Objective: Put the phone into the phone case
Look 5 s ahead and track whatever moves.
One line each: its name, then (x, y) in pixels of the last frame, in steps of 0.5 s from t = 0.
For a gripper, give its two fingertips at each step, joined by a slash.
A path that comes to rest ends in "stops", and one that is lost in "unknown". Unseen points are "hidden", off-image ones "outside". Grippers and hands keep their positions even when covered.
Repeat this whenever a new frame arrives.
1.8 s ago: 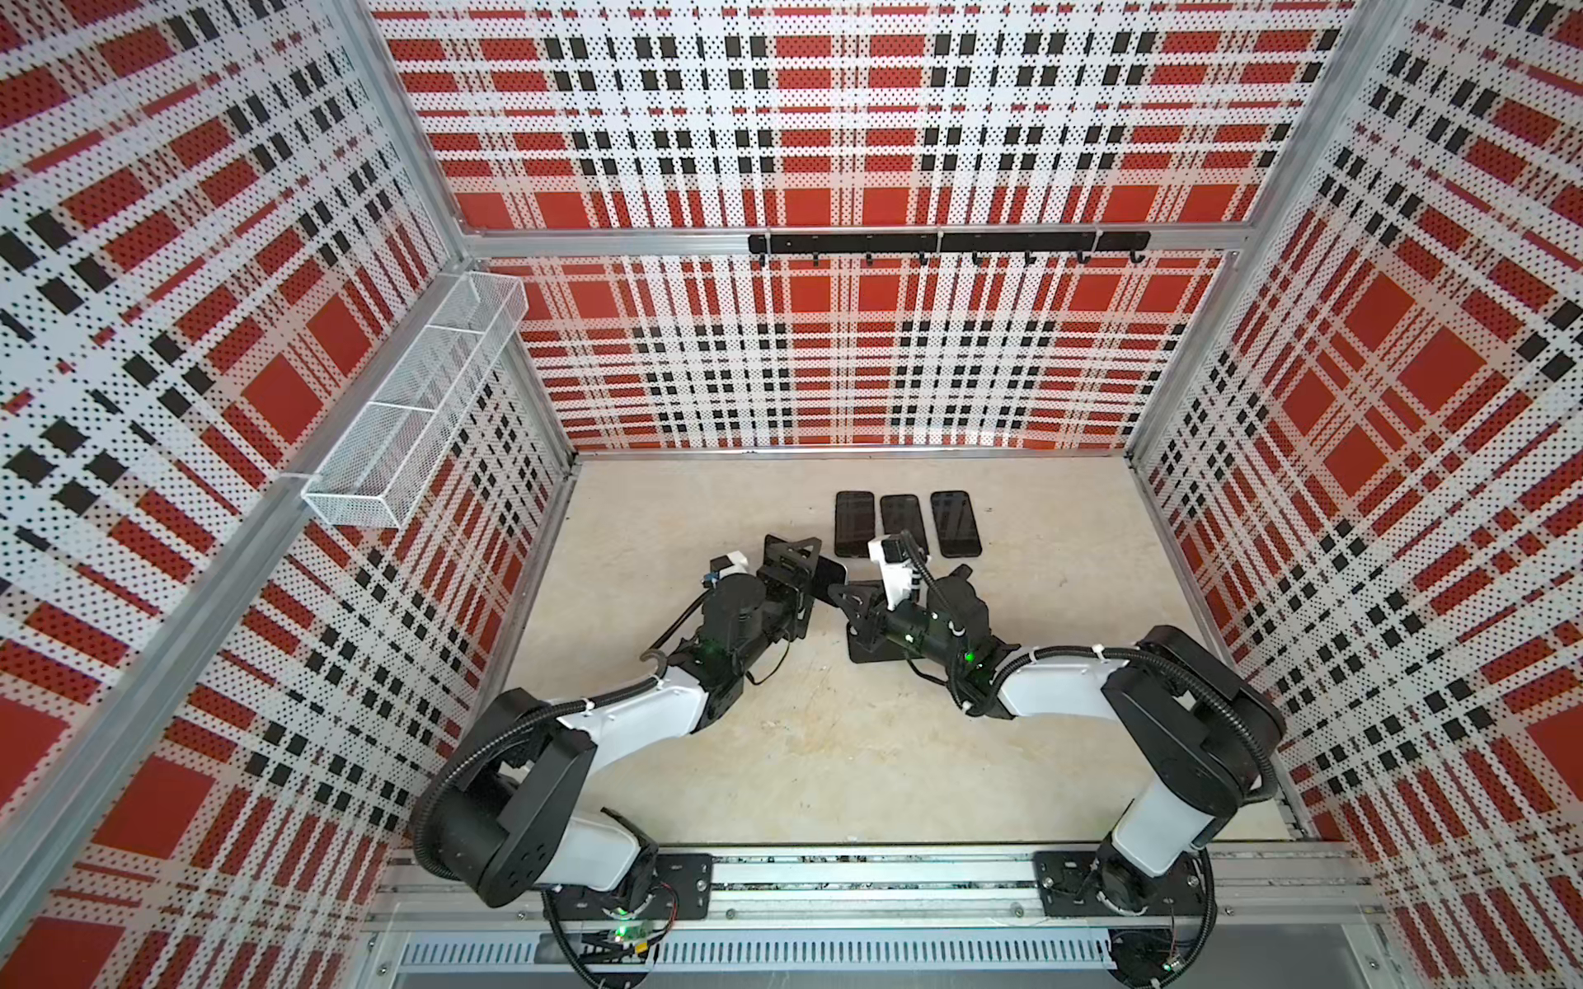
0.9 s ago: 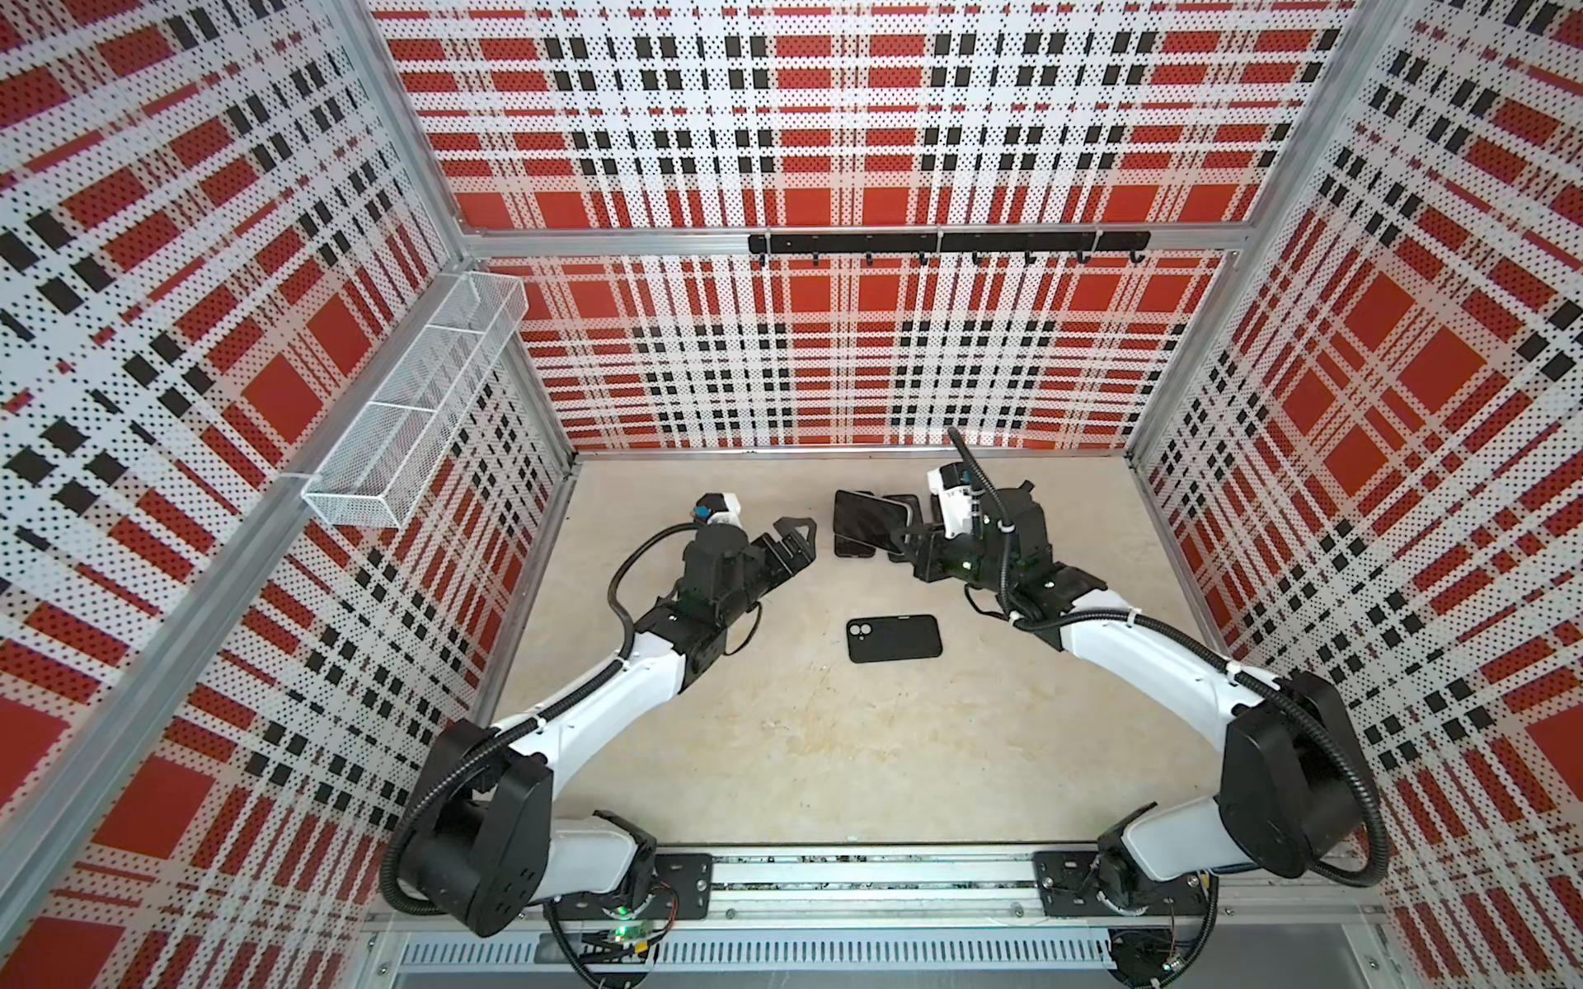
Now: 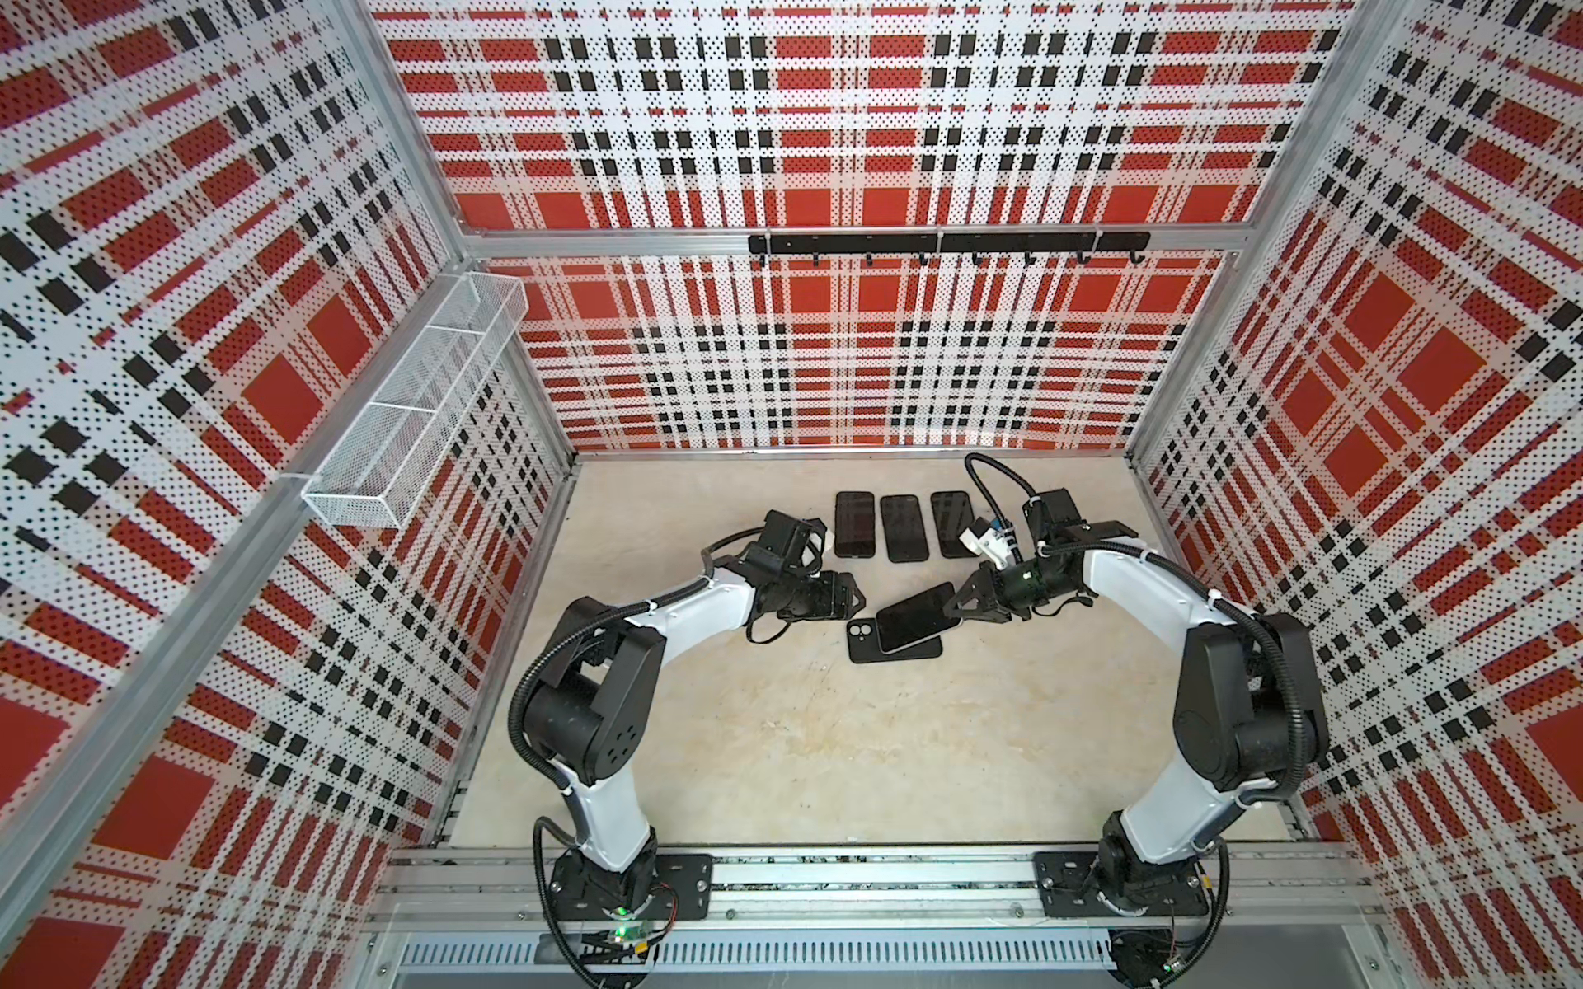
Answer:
black phone: (918, 616) (911, 621) (905, 624) (898, 628) stops
robot's left gripper: (828, 606)/(864, 603) (834, 635)/(862, 632) stops
robot's right gripper: (946, 611)/(949, 612) (940, 617)/(943, 619) (935, 619)/(938, 621) (929, 626)/(931, 628) (918, 631)/(920, 633) (918, 640)/(925, 643) (921, 636)/(937, 638) (935, 637)/(947, 637) (931, 646)/(937, 646) stops

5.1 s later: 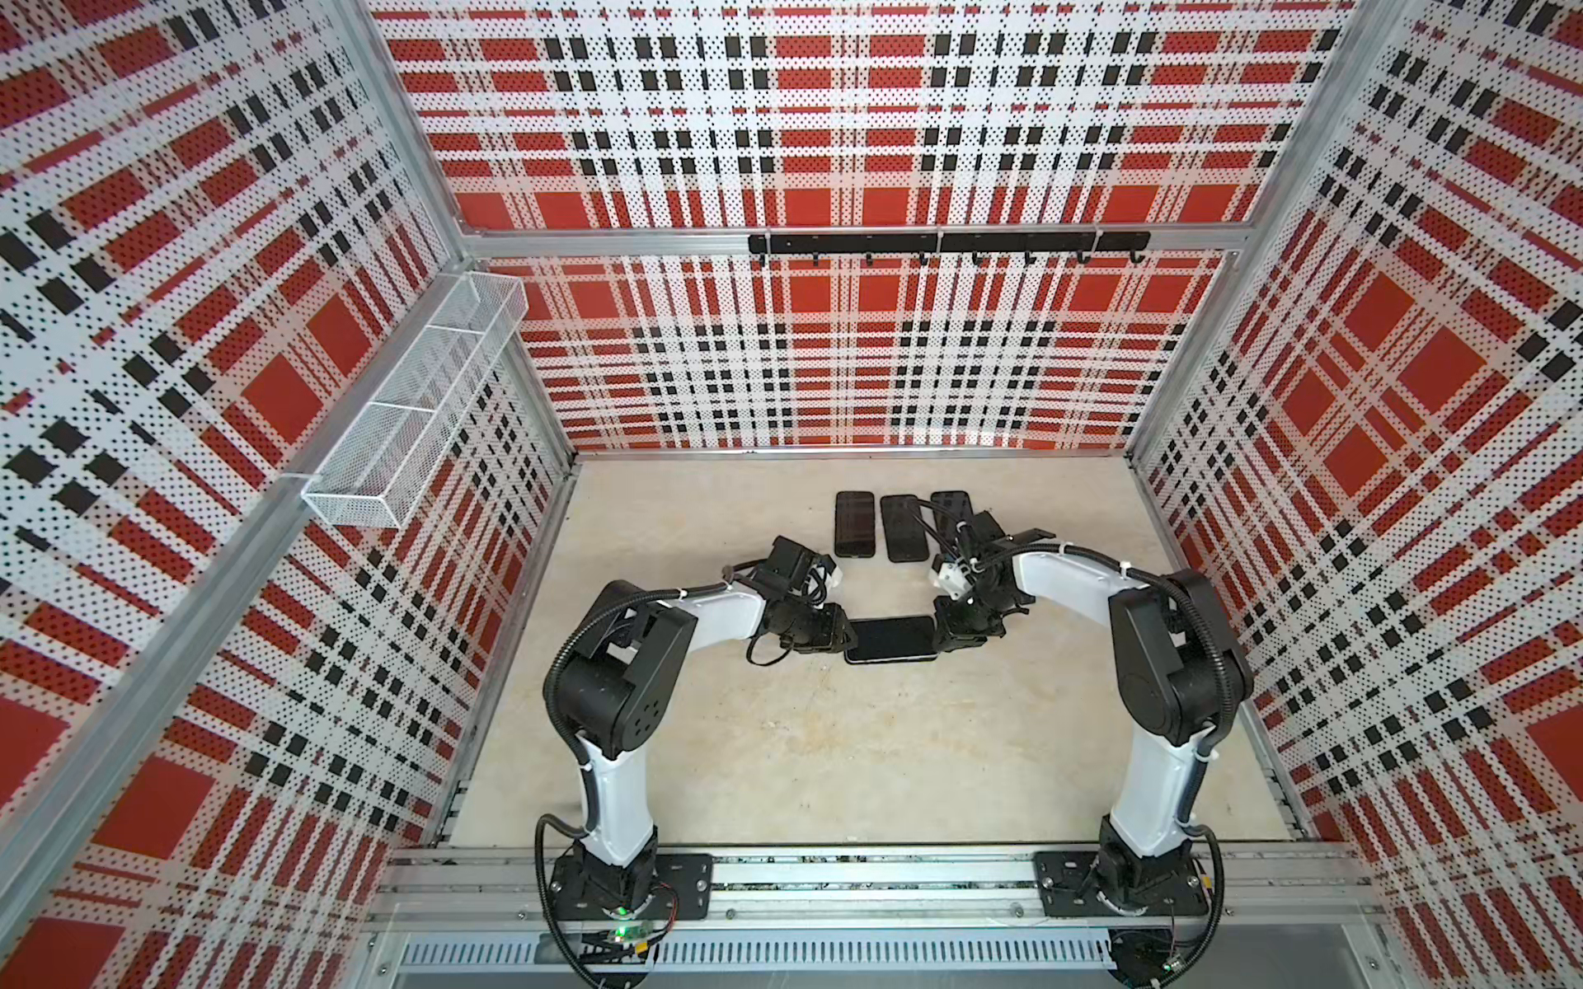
robot's right gripper: (934, 649)/(939, 649) (933, 650)/(936, 650) (931, 655)/(935, 655) (931, 660)/(935, 660) (932, 662)/(935, 662) (933, 648)/(942, 647) (930, 615)/(944, 613) (931, 626)/(938, 625) stops

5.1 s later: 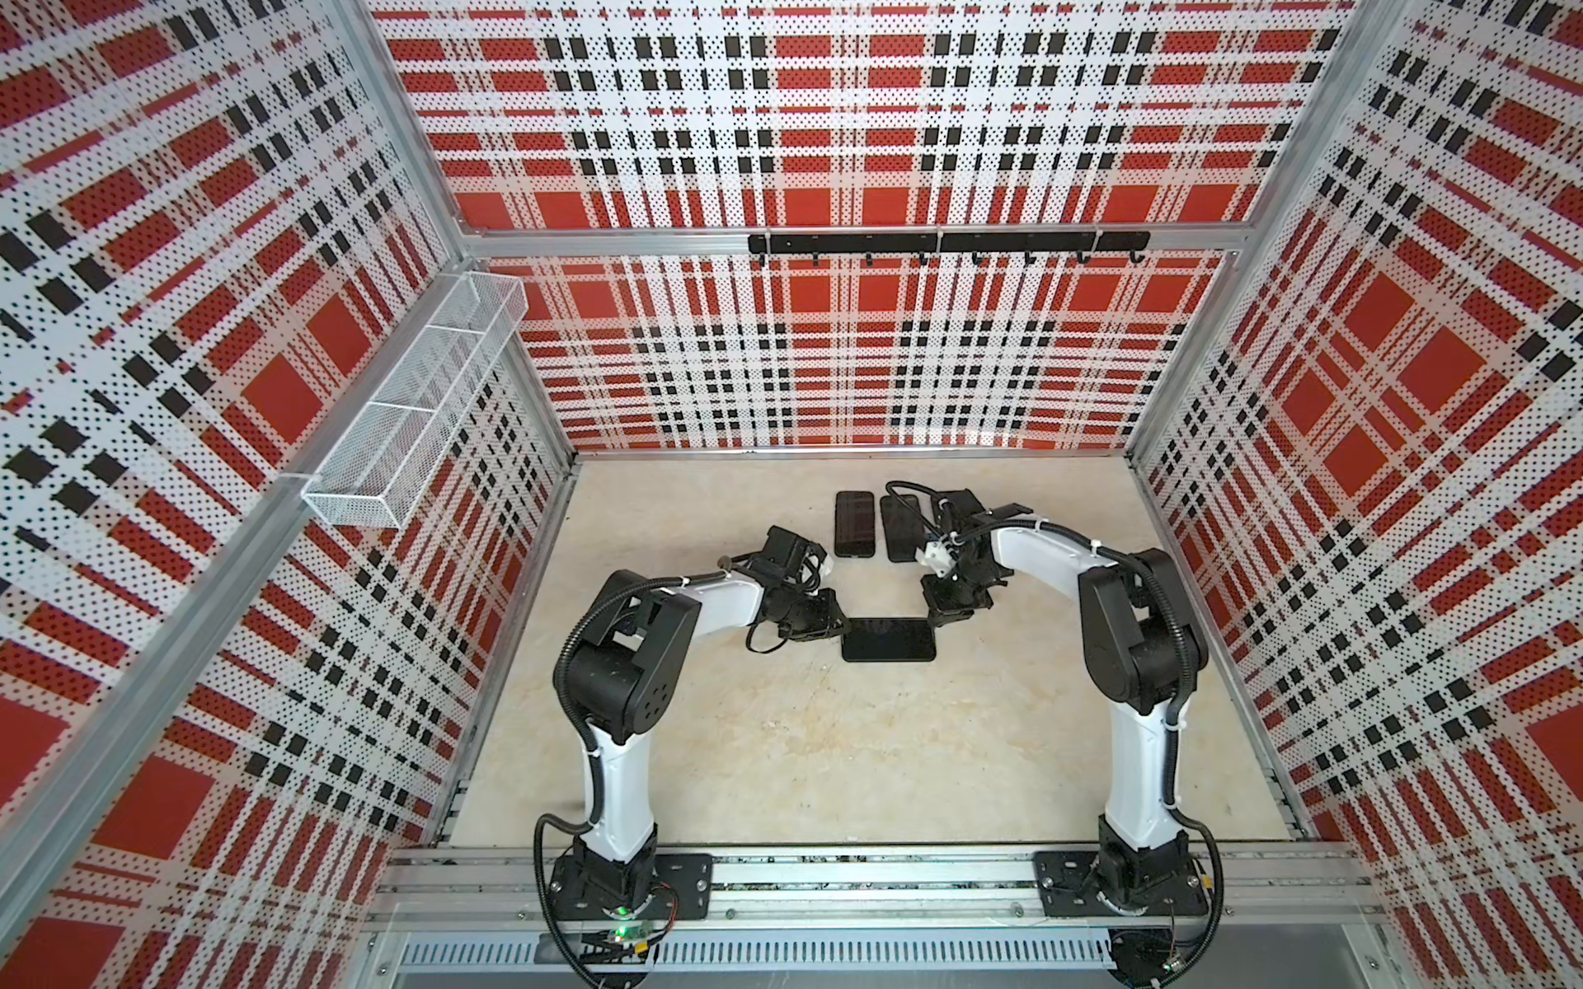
black phone: (888, 638) (888, 638) (888, 638) (888, 638) (888, 638) (888, 638) (888, 638) (884, 640) (863, 652) (848, 660) (848, 660)
black phone case: (888, 640) (888, 640) (888, 640) (888, 640) (888, 640) (888, 640) (888, 640) (884, 642) (863, 653) (848, 660) (848, 660)
robot's left gripper: (842, 631)/(851, 630) (839, 628)/(849, 627) (837, 624)/(846, 624) (840, 624)/(849, 624) (838, 621)/(856, 620) (804, 605)/(854, 608) (796, 646)/(848, 643) (801, 661)/(848, 649) (800, 662)/(849, 648) (800, 659)/(857, 651) (822, 659)/(881, 664)
robot's right gripper: (928, 633)/(930, 633) (923, 626)/(934, 623) (921, 631)/(941, 626) (920, 629)/(931, 626) (918, 627)/(931, 623) (923, 595)/(926, 594) (913, 599)/(914, 599) (909, 616)/(910, 615) (886, 685)/(887, 685) (906, 631)/(943, 623) (954, 594)/(1012, 589)

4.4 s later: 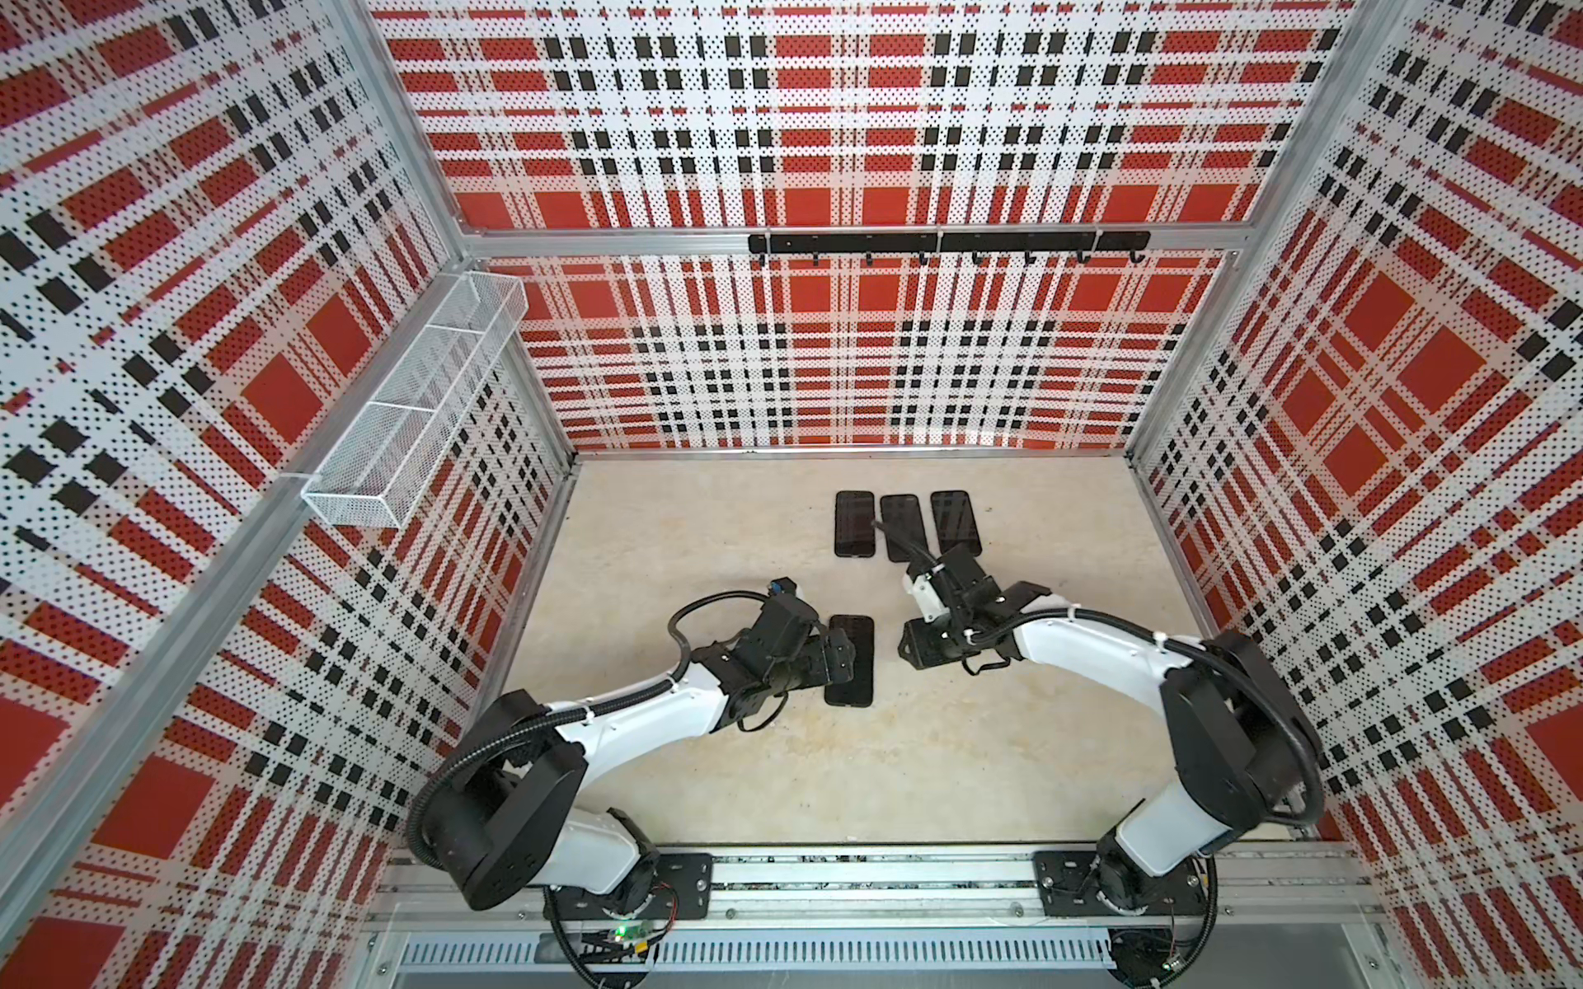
black phone: (848, 660) (848, 660) (848, 660) (841, 642) (832, 620) (829, 611) (829, 611) (827, 612) (826, 611) (799, 593) (783, 549)
black phone case: (848, 660) (848, 660) (848, 660) (841, 642) (832, 620) (829, 611) (829, 611) (827, 612) (826, 611) (799, 593) (783, 549)
robot's left gripper: (797, 661)/(852, 651) (819, 660)/(878, 663) (825, 667)/(883, 681) (826, 672)/(877, 684) (813, 645)/(859, 649) (784, 551)/(826, 551) (806, 596)/(859, 610) (801, 611)/(851, 626) (804, 613)/(844, 624) (777, 599)/(818, 604) (765, 554)/(804, 555)
robot's right gripper: (901, 653)/(918, 650) (953, 590)/(1012, 584) (952, 606)/(1010, 600) (955, 605)/(1013, 599) (957, 577)/(1015, 569) (972, 563)/(1032, 557) (979, 575)/(1040, 569) (983, 575)/(1044, 570) (1066, 524)/(1130, 534) stops

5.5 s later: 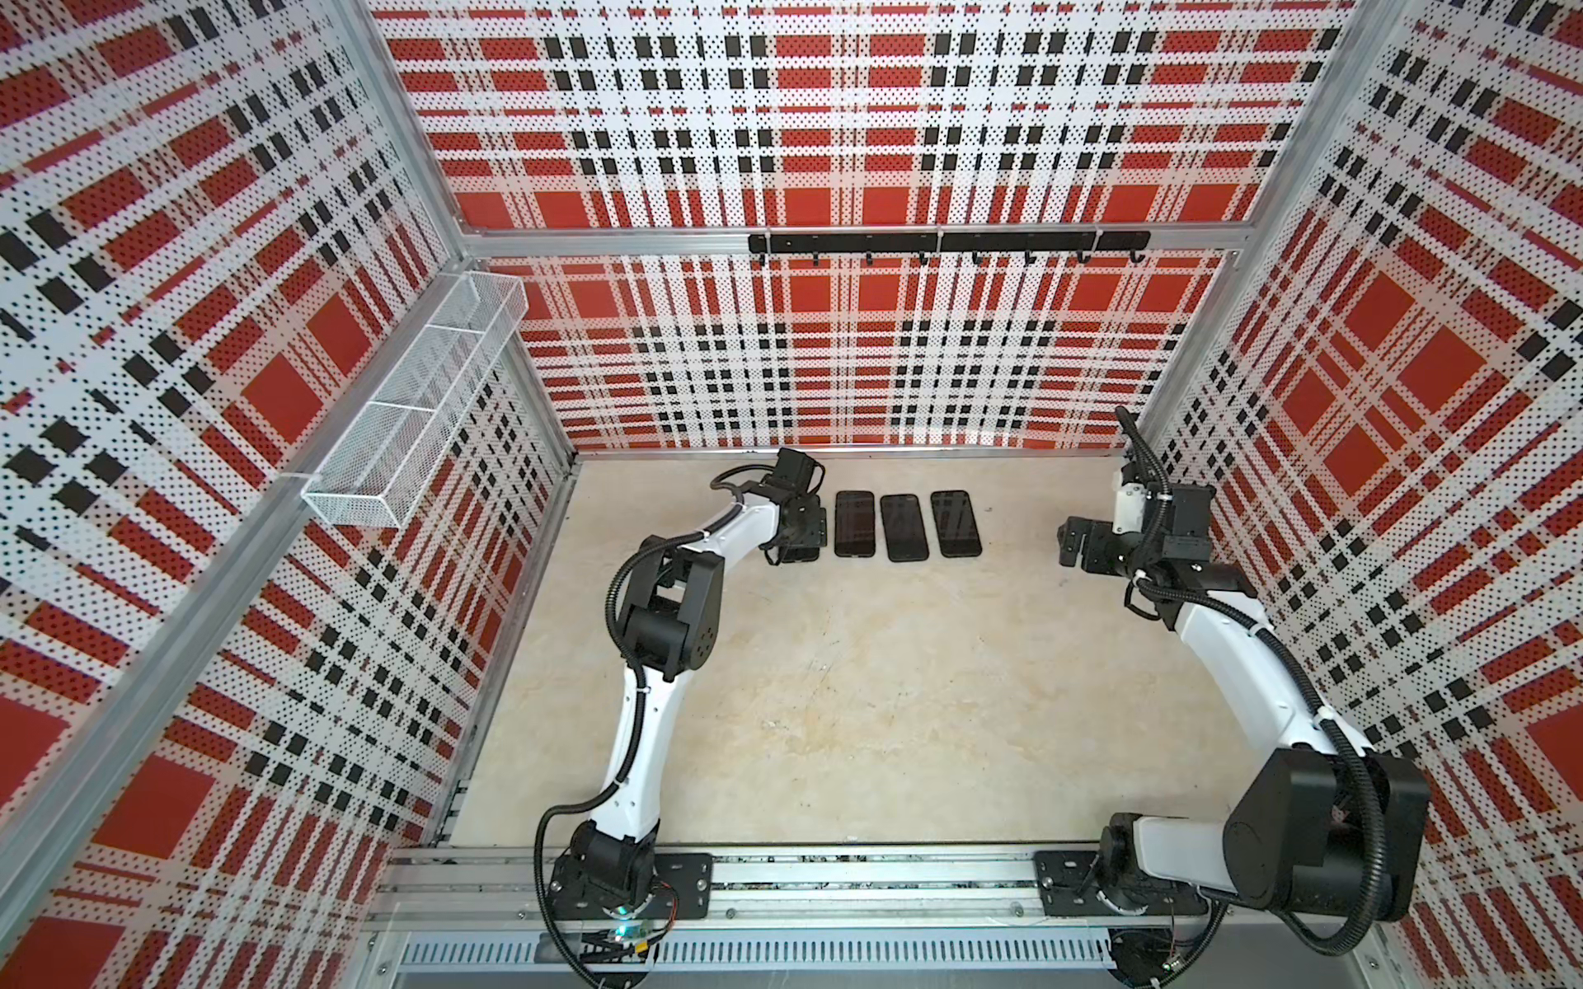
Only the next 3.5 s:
robot's left gripper: (784, 538)/(822, 535) (791, 532)/(833, 527) (756, 513)/(809, 507) (618, 565)/(677, 540) (578, 616)/(636, 585) (586, 592)/(645, 566) stops
robot's right gripper: (1061, 532)/(1124, 539) (1060, 537)/(1122, 544) (995, 508)/(1054, 495) (997, 556)/(1057, 544) (1019, 587)/(1082, 582) (1031, 583)/(1094, 583) stops

